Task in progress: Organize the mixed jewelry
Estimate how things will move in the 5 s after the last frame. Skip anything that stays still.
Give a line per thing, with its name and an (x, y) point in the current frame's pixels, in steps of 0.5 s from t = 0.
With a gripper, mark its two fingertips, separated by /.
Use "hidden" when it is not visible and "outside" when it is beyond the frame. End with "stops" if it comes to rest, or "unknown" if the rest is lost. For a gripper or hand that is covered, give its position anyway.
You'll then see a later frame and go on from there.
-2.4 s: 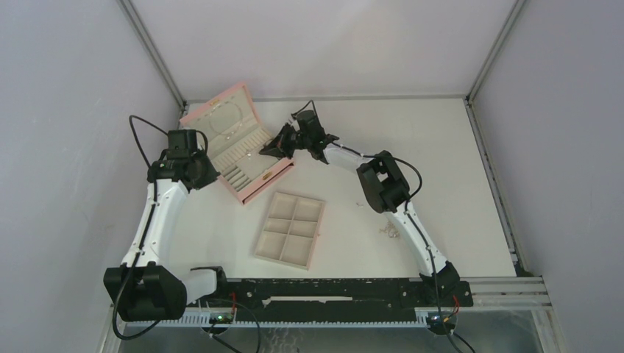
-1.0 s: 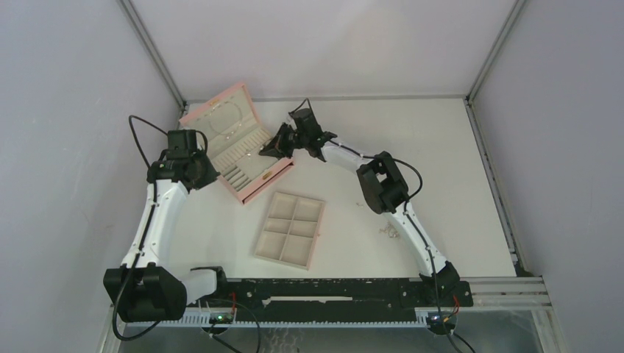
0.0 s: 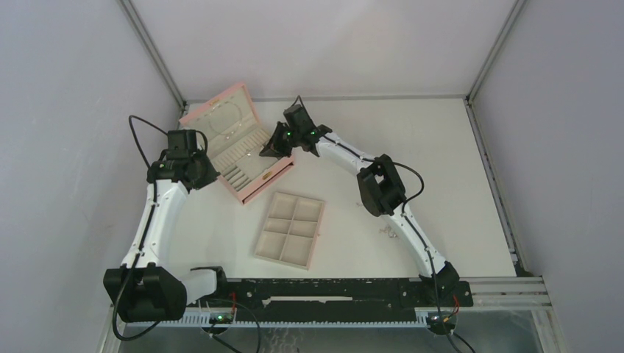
small sparkly stud earring: hidden hidden hidden hidden (416, 224) (416, 224) (416, 224) (416, 225) (416, 226) (414, 225) (401, 215)
robot's left gripper: (213, 178)/(213, 178) (213, 178)/(213, 178) (212, 178)/(212, 178) (214, 176)/(214, 176) (262, 180)/(266, 180) (274, 179)/(280, 180) (275, 181)/(282, 182) (275, 181)/(282, 182) (275, 181)/(282, 182) (273, 181)/(279, 182) (263, 176)/(270, 176)
robot's right gripper: (264, 153)/(264, 153) (263, 152)/(264, 153) (264, 152)/(265, 153) (264, 140)/(270, 143) (369, 173)/(390, 177) (394, 206)/(410, 213) (411, 216)/(421, 223) (412, 223)/(421, 230) (416, 225)/(418, 227) (417, 226)/(417, 226) (405, 211)/(405, 211)

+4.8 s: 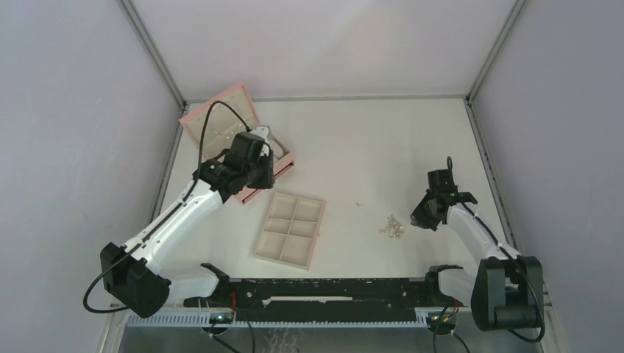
small sparkly stud earring: (412, 223) (375, 195) (338, 167) (317, 164) (313, 162) (310, 161) (309, 160) (309, 160) (306, 159) (279, 158) (249, 161)
robot's left gripper: (266, 179)/(273, 179) (256, 163)/(263, 162) (256, 159)/(263, 157) (275, 155)/(279, 150) (296, 160)/(298, 158) (307, 167)/(308, 165) (309, 165)/(309, 165) (309, 165)/(309, 165) (305, 165)/(305, 165) (271, 153)/(271, 153) (244, 162)/(244, 162)
robot's right gripper: (413, 222)/(413, 222) (377, 190)/(377, 190) (339, 170)/(339, 170) (319, 165)/(319, 165) (314, 164)/(314, 164) (313, 165)/(313, 165) (311, 163)/(311, 163) (311, 164)/(311, 164) (311, 164)/(312, 167) (337, 158)/(345, 162) (347, 167)/(360, 173)

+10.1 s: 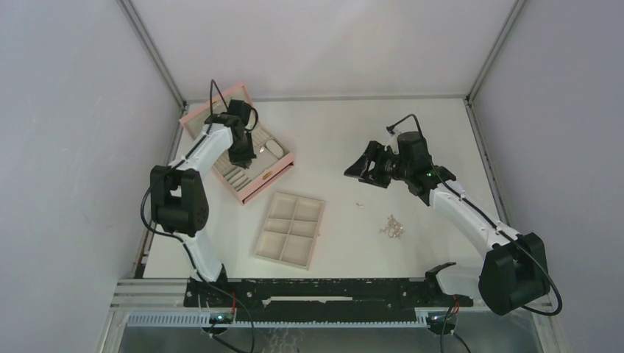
small sparkly stud earring: (252, 163) (252, 162) (252, 162) (252, 161) (252, 161) (251, 163) (251, 164) (253, 162) (259, 158) (273, 156) (282, 156)
robot's left gripper: (247, 167)/(247, 167) (247, 167)/(247, 167) (247, 166)/(247, 166) (247, 164)/(247, 164) (247, 165)/(247, 165) (246, 167)/(246, 167) (246, 169)/(246, 169) (244, 167)/(244, 167) (259, 152)/(259, 152) (275, 148)/(275, 148) (279, 156)/(279, 156)
robot's right gripper: (346, 172)/(358, 178) (346, 172)/(358, 178) (346, 173)/(358, 178) (345, 173)/(358, 178) (345, 173)/(357, 179) (344, 174)/(357, 179) (343, 174)/(356, 180) (343, 175)/(356, 180) (320, 170)/(327, 173) (288, 157)/(291, 160) (281, 147)/(287, 149)

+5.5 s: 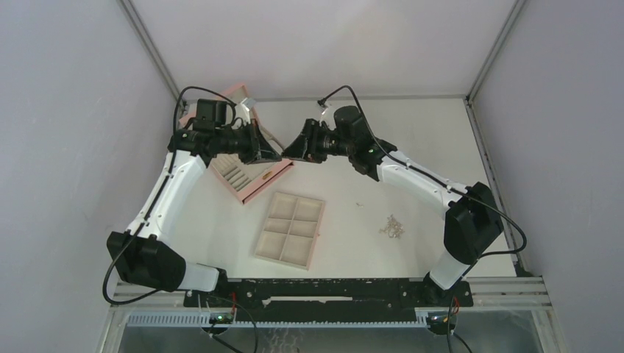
robot's right gripper: (282, 155)/(289, 157) (285, 155)/(292, 157) (286, 153)/(293, 155) (295, 141)/(303, 144) (288, 157)/(292, 160) (282, 155)/(285, 157) (281, 156)/(284, 159) stops

